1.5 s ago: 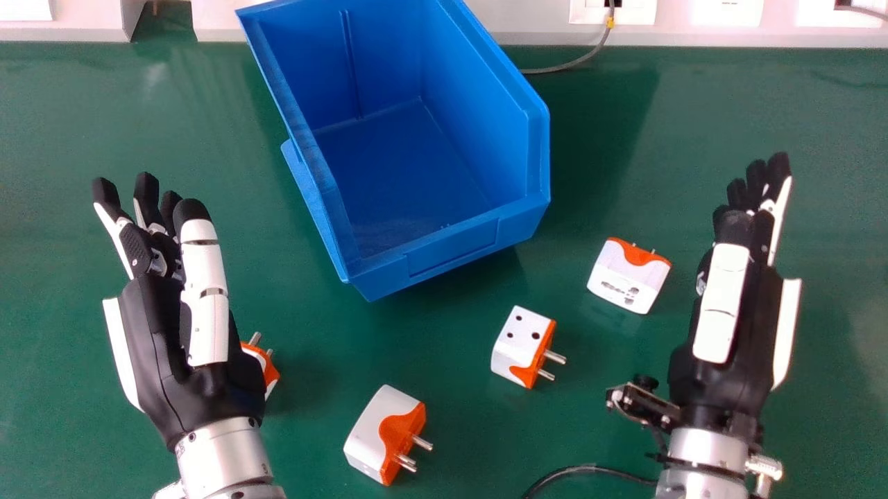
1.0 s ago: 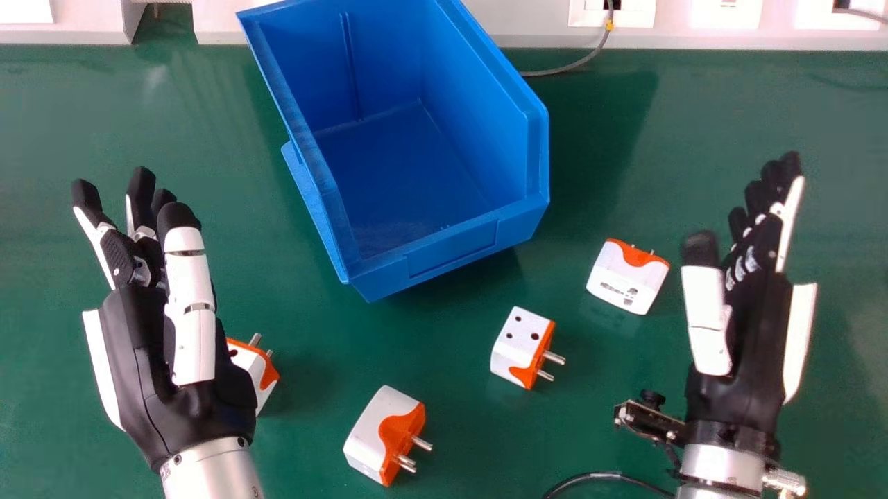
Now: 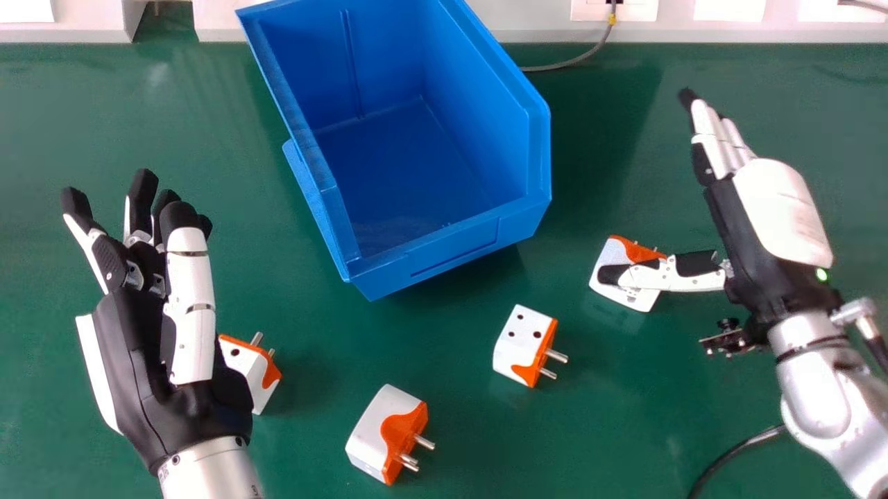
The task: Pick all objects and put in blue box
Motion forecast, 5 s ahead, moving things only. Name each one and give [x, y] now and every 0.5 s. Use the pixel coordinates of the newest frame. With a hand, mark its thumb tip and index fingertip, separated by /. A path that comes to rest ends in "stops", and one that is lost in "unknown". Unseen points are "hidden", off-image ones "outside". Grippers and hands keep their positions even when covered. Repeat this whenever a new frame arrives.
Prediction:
white and orange plug adapter: [629, 274] [627, 272] [626, 269] [626, 269] [623, 261] [624, 193] [573, 106] [413, 71] [439, 171] [437, 175] [412, 141]
blue plastic bin: [400, 143] [400, 143] [400, 143] [400, 143] [400, 143] [400, 143] [400, 143] [400, 143] [406, 142] [414, 146] [419, 148]
left robot hand: [178, 207]/[144, 175] [179, 201]/[145, 168] [181, 195]/[146, 162] [182, 187]/[149, 154] [181, 177]/[151, 144] [182, 173]/[153, 139] [185, 171]/[154, 138] [185, 169]/[150, 136] [172, 167]/[136, 136] [173, 160]/[136, 128] [175, 159]/[139, 127]
right robot hand: [604, 274]/[685, 94] [608, 289]/[652, 142] [612, 304]/[619, 189] [614, 312]/[601, 224] [606, 301]/[599, 228] [594, 233]/[599, 154] [536, 153]/[545, 59] [390, 125]/[375, 25] [442, 208]/[417, 145] [462, 229]/[419, 146] [459, 224]/[397, 81]

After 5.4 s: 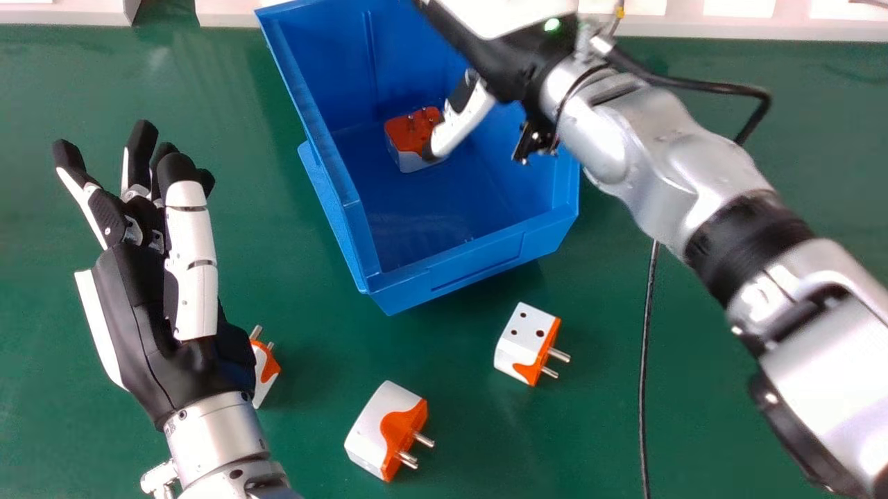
white and orange plug adapter: [524, 347] [524, 347] [524, 347] [524, 347] [524, 347] [524, 347] [518, 341] [523, 343] [534, 320] [563, 128] [397, 18]
left robot hand: [176, 158]/[144, 125] [185, 175]/[147, 143] [186, 182]/[151, 149] [187, 186]/[152, 152] [187, 184]/[154, 151] [190, 176]/[155, 144] [190, 174]/[155, 142] [189, 170]/[157, 138] [191, 164]/[157, 130] stops
right robot hand: [426, 154]/[402, 0] [443, 212]/[520, 0] [443, 360]/[487, 148] [454, 439]/[465, 244] [491, 426]/[483, 263] [524, 402]/[505, 284] [513, 392]/[501, 288] [506, 395]/[501, 307] [508, 371]/[505, 287] [515, 187]/[516, 72] [370, 86]/[382, 0]

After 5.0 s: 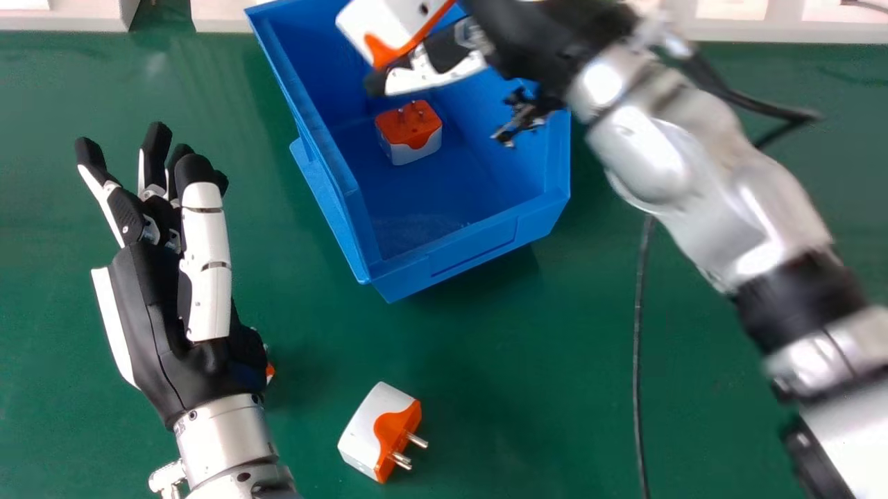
white and orange plug adapter: [397, 18] [439, 125] [461, 196] [458, 202] [458, 202] [455, 200] [449, 196] stops
right robot hand: [370, 86]/[382, 0] [434, 169]/[419, 102] [468, 222]/[437, 168] [463, 225]/[433, 174] [463, 225]/[433, 175] [452, 221]/[422, 141] [433, 215]/[403, 86] [429, 213]/[400, 74] [429, 212]/[400, 72] [415, 165]/[423, 42] [400, 198]/[429, 96]

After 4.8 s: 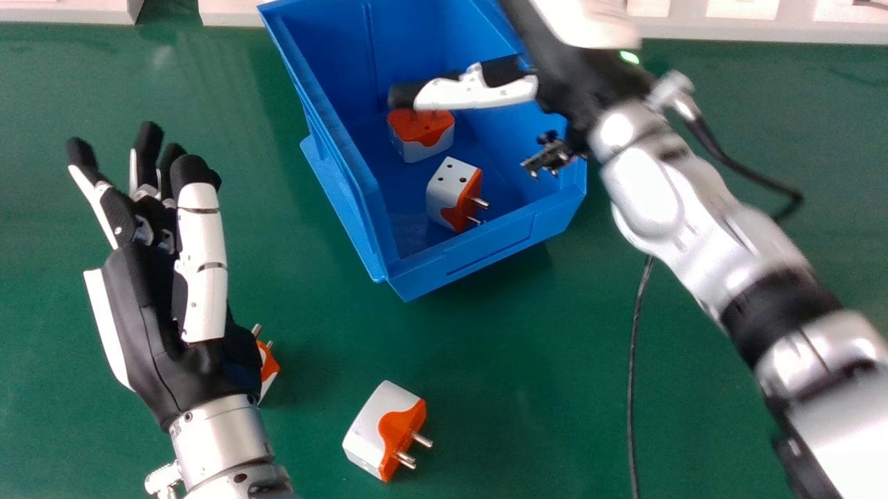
white and orange plug adapter: [384, 434] [384, 434] [373, 424] [350, 409] [349, 406] [382, 309] [430, 148] [445, 95] [437, 113] [419, 136] [383, 164]
right robot hand: [393, 97]/[458, 0] [410, 348]/[387, 241] [406, 484]/[324, 374] [391, 461]/[312, 368] [392, 450]/[325, 371] [415, 359]/[365, 268] [453, 212]/[423, 96] [465, 156]/[438, 35] [460, 159]/[425, 46] [441, 139]/[450, 38] [401, 83]/[534, 0]

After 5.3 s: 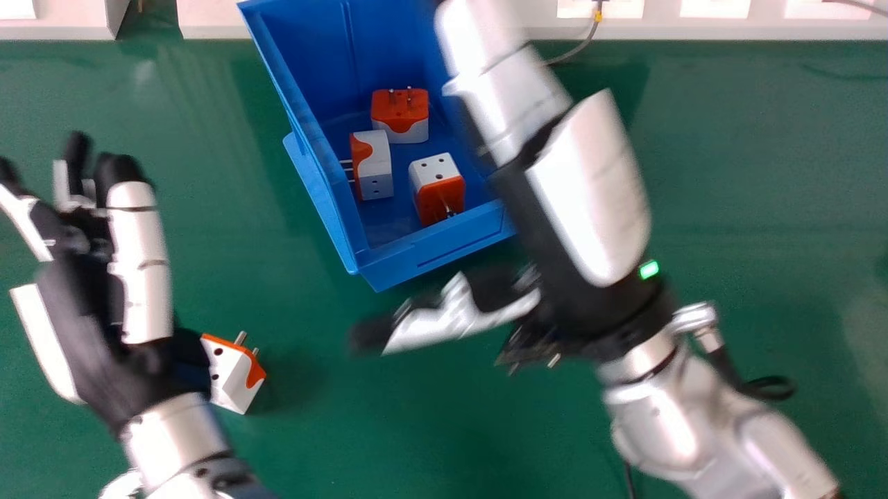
white and orange plug adapter: [239, 373] [239, 373] [239, 373] [239, 373] [239, 373] [244, 378] [227, 372] [211, 244] [266, 152] [361, 134] [455, 116]
left robot hand: [119, 161]/[79, 137] outside outside outside outside outside outside outside outside outside [3, 152]/[0, 122]
right robot hand: [354, 338]/[430, 0] [264, 498]/[104, 255] [287, 453]/[118, 323] [295, 441]/[146, 342] [302, 428]/[175, 361] [286, 419]/[193, 370] [251, 410]/[174, 359] [233, 292]/[162, 207] [279, 201]/[224, 101] [359, 174]/[325, 85] [440, 147]/[426, 69]

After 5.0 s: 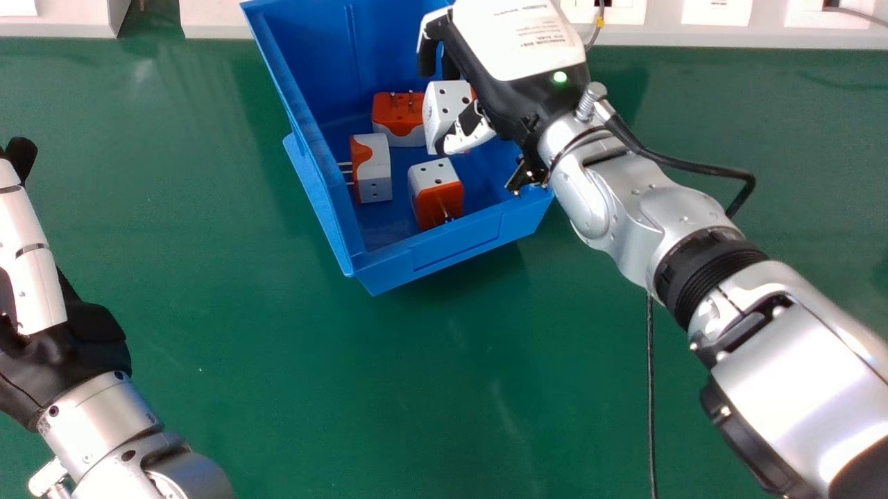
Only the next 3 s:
white and orange plug adapter: [455, 116] [429, 139] [422, 150] [416, 155] [416, 158] [420, 159] [423, 161]
left robot hand: [3, 152]/[0, 122] [3, 151]/[0, 122] [3, 158]/[0, 128] [57, 180]/[29, 148] [130, 200]/[91, 165] [214, 219]/[176, 179] [282, 234]/[244, 190]
right robot hand: [440, 147]/[426, 69] [446, 164]/[397, 20] [404, 143]/[423, 0] [642, 95]/[737, 5] [733, 109]/[845, 40] [726, 163]/[815, 96] [720, 207]/[791, 140]

